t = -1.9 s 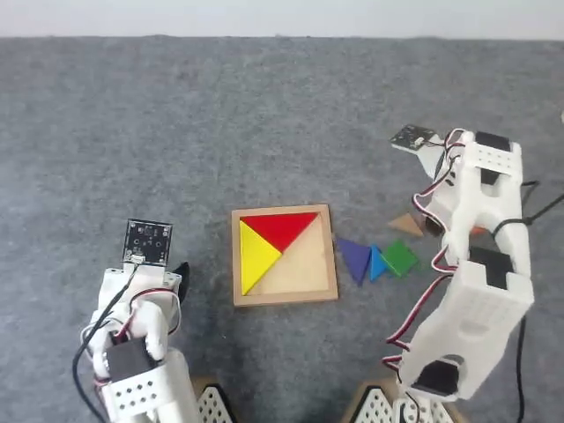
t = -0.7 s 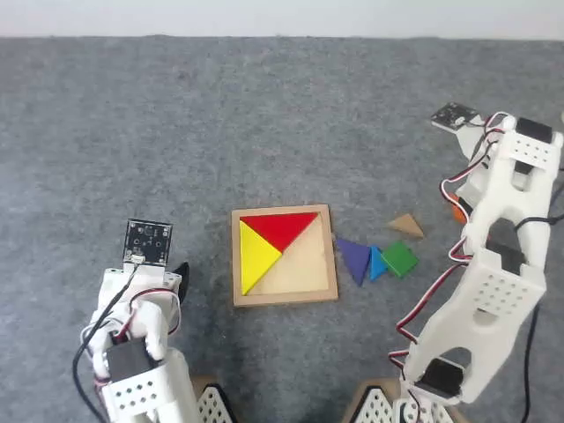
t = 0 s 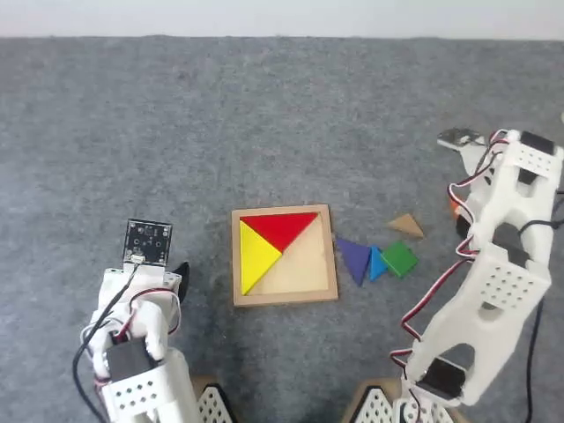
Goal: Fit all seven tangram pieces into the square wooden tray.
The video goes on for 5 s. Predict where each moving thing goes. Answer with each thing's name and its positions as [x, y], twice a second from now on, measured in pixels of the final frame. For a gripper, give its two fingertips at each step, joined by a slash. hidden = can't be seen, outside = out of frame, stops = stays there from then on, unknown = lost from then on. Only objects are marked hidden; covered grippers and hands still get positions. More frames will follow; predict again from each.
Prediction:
orange parallelogram: [468, 212] [471, 209] [474, 206] [478, 206] [478, 208] [484, 206] [490, 204] [495, 203] [497, 198] stops
right gripper: [464, 236]/[484, 224] [480, 225]/[497, 215] [495, 214]/[509, 206] [469, 174]/[483, 177] [457, 183]/[466, 193] [468, 184]/[477, 195] [479, 186]/[488, 197] [490, 187]/[500, 198] [486, 189]/[497, 201] [482, 189]/[495, 203] [488, 190]/[500, 203]

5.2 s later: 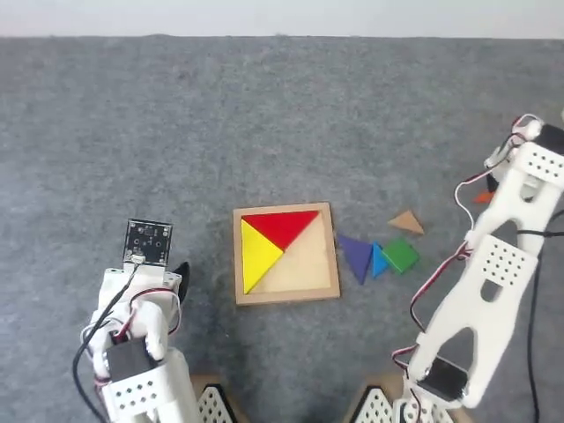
orange parallelogram: [501, 195] [502, 187] [499, 187] [509, 186] [520, 186] [518, 183] [509, 170] [468, 161] [437, 163] [426, 162] [421, 159]
right gripper: [492, 190]/[504, 203] [510, 211]/[524, 217] [501, 187]/[514, 196] [506, 182]/[518, 194] [510, 177]/[523, 192] [515, 174]/[525, 189] [514, 165]/[524, 178] [479, 158]/[492, 168] [449, 169]/[466, 173] [434, 161]/[453, 162] [426, 151]/[444, 156]

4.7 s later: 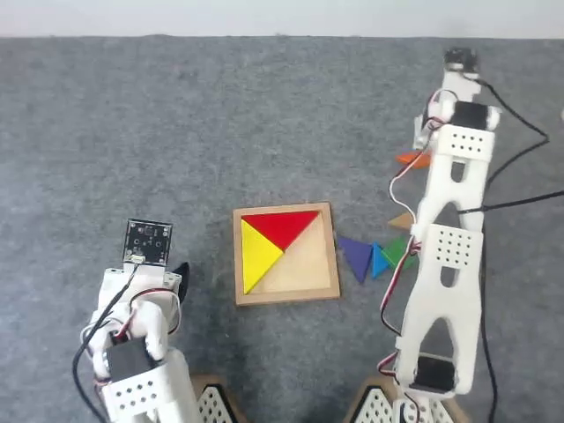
orange parallelogram: [422, 160] [421, 159] [420, 159] [420, 160] [424, 157] [427, 156] [423, 160] [414, 168] [417, 185] [423, 204] hidden
small tan triangle: [407, 223] [407, 223] [407, 223] [407, 223] [407, 223] [407, 223] [407, 223] [407, 223] [410, 230] [413, 238] [414, 240]
right gripper: [428, 151]/[448, 152] [424, 152]/[441, 159] [419, 153]/[434, 165] [415, 162]/[432, 171] [424, 153]/[441, 164] [430, 146]/[446, 159] [425, 153]/[441, 165] [420, 162]/[439, 169] [429, 177]/[448, 178] [441, 192]/[460, 188] [420, 209]/[443, 201]

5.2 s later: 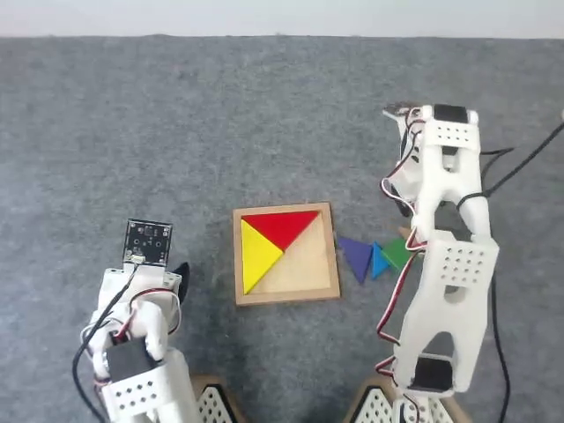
orange parallelogram: hidden hidden hidden [327, 222] [311, 235] [313, 240] stops
small tan triangle: [414, 240] [414, 240] hidden hidden [414, 240] [414, 240] [414, 240] hidden hidden hidden [446, 242]
green square: [400, 256] [400, 256] hidden hidden hidden hidden [400, 256] [400, 256] [403, 255] [410, 254] [416, 253]
right gripper: [408, 216]/[433, 207] [412, 219]/[433, 210] [363, 219]/[383, 210] [316, 227]/[337, 218] [300, 238]/[321, 228] [304, 232]/[327, 224] [331, 205]/[354, 199] [367, 237]/[389, 229] [396, 254]/[418, 246] [414, 247]/[436, 243] [432, 241]/[454, 240]

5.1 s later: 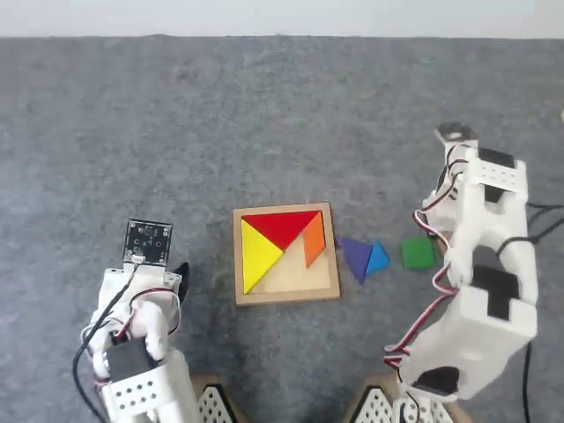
small tan triangle: [446, 242] [449, 243] [448, 235] hidden hidden hidden [350, 231] [319, 243] [296, 253] stops
right gripper: [435, 240]/[457, 240] [435, 247]/[457, 246] [433, 233]/[457, 235] [427, 232]/[451, 234] [421, 236]/[443, 236] [385, 235]/[407, 232] [342, 233]/[365, 227] [302, 246]/[325, 239] [277, 256]/[301, 247] [284, 248]/[309, 239] [344, 252]/[372, 244]

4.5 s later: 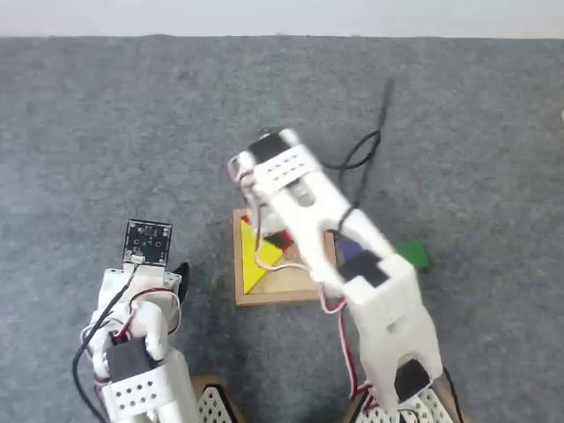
green square: [411, 256] [411, 256] [411, 256] [410, 256] [407, 257] [405, 256] hidden [405, 256] [316, 245] hidden hidden
right gripper: [284, 248]/[309, 239] [344, 252]/[372, 244] [395, 255]/[424, 249] [399, 257]/[429, 253] [392, 256]/[422, 252] [389, 259]/[420, 253] [394, 253]/[425, 247] [390, 256]/[421, 251] [308, 257]/[329, 236] [284, 287]/[303, 264] [273, 285]/[294, 262]

